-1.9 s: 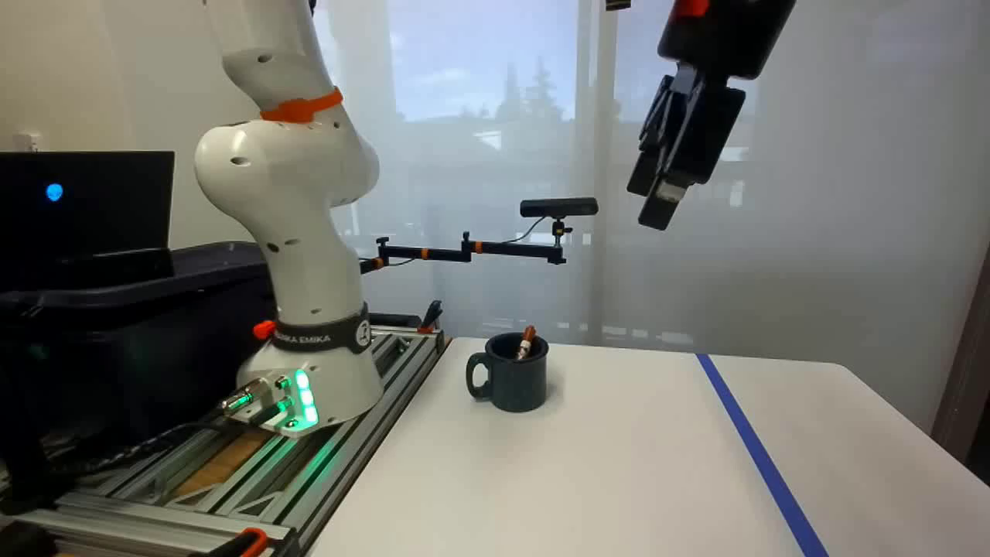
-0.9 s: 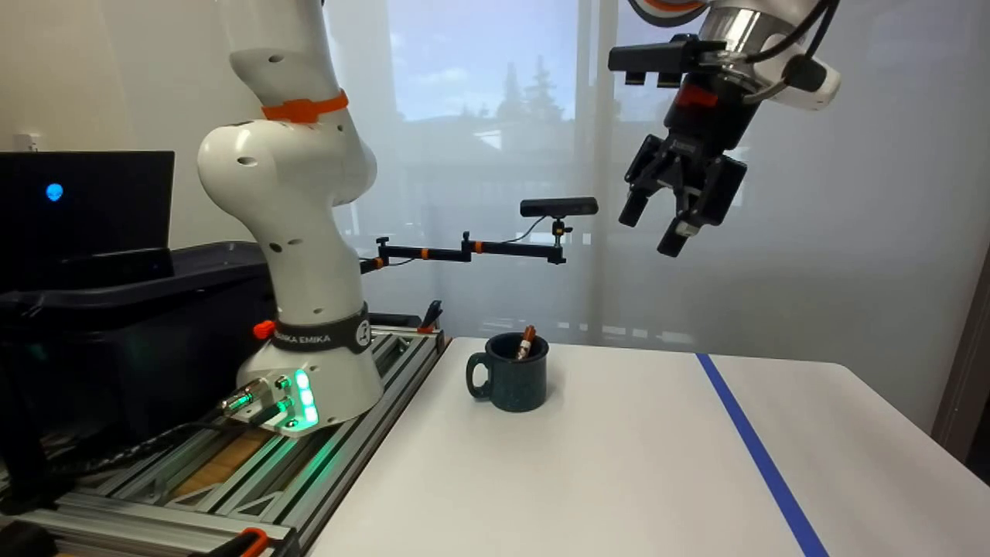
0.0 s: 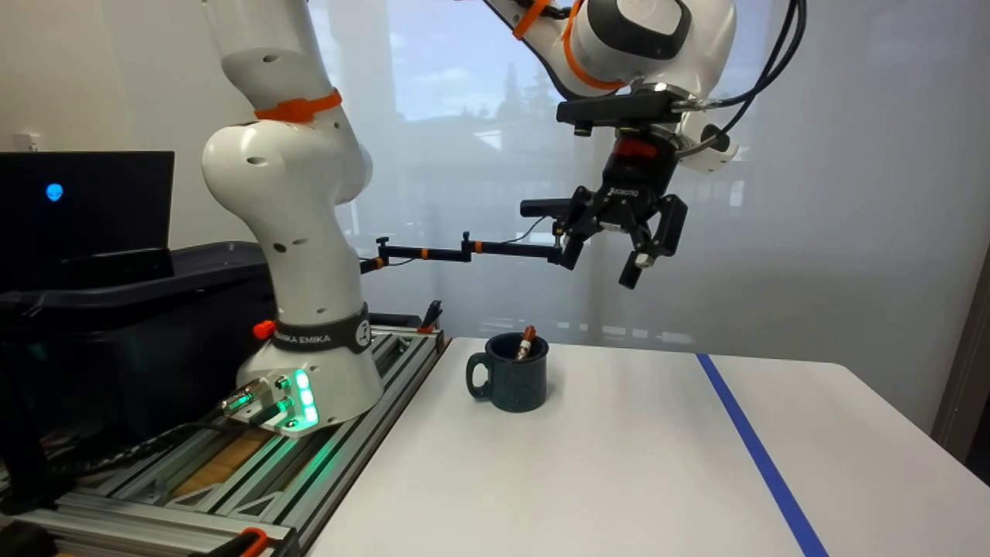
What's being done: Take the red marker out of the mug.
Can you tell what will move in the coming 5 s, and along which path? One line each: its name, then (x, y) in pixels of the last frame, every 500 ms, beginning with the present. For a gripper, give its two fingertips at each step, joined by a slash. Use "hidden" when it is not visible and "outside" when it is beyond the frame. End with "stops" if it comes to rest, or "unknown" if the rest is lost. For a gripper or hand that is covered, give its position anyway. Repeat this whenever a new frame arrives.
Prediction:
gripper: (625, 286)/(569, 269) (642, 293)/(584, 279) (604, 297)/(553, 281) (576, 306)/(531, 285) (572, 310)/(528, 289) (562, 321)/(520, 298) (547, 328)/(518, 312) (543, 332)/(517, 317) (535, 334)/(522, 326) stops

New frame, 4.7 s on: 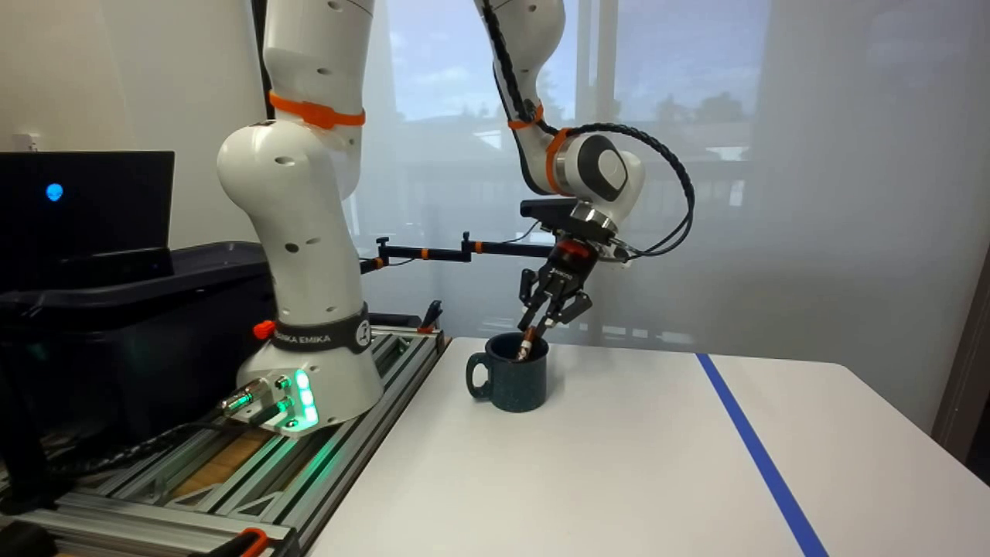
red and white marker: (518, 364) (517, 362) (512, 358) (509, 323) (488, 312) (464, 344) (486, 387) (504, 423) (523, 438) (543, 448) (551, 456)
gripper: (537, 338)/(523, 330) (540, 336)/(527, 330) (536, 331)/(528, 327) (528, 293)/(521, 290) (513, 273)/(506, 270) (484, 310)/(480, 306) (502, 352)/(499, 347) (534, 398)/(529, 392) (571, 421)/(564, 415) (587, 435)/(579, 429) (612, 417)/(581, 396)

